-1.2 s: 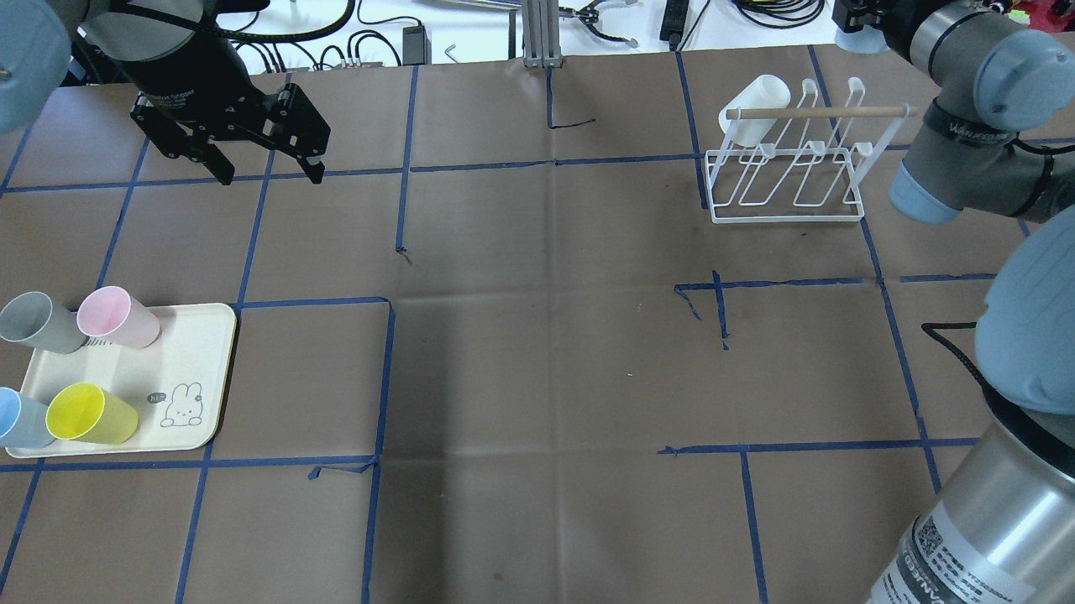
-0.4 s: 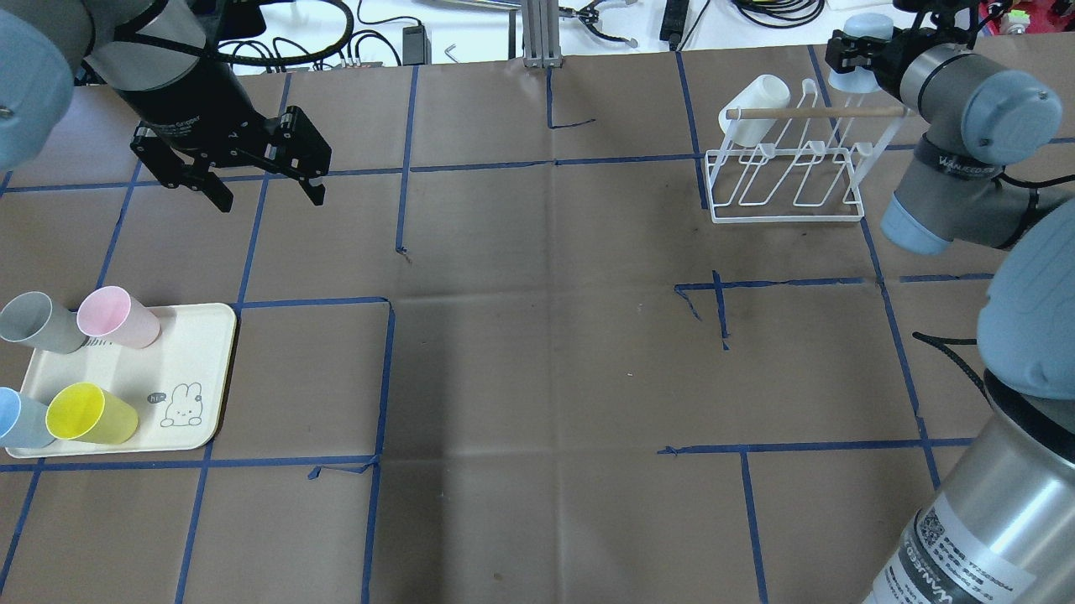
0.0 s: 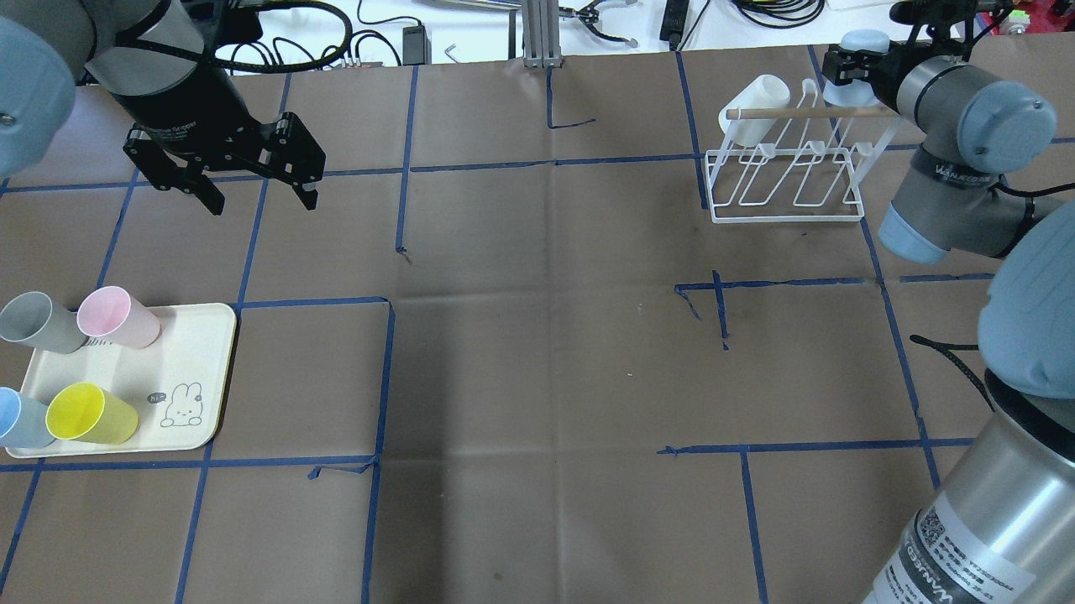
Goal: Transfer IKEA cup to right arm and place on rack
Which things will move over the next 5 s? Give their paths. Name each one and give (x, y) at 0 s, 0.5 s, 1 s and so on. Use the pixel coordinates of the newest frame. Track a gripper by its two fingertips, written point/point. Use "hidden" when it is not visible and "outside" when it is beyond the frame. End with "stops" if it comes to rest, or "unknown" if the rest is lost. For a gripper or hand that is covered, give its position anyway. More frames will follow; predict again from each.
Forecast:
light blue cup: (855, 69) (850, 94) (848, 106) (848, 106) (848, 106) (848, 106) hidden hidden hidden hidden hidden
robot's right gripper: (834, 49)/(881, 45) (830, 51)/(892, 47) (849, 9)/(918, 3) (854, 3)/outside (802, 77)/(876, 77) (763, 163)/(844, 167) (754, 221)/(847, 225) (764, 240)/(862, 252) (736, 258)/(831, 264) (716, 257)/(808, 262) (714, 258)/(806, 262)

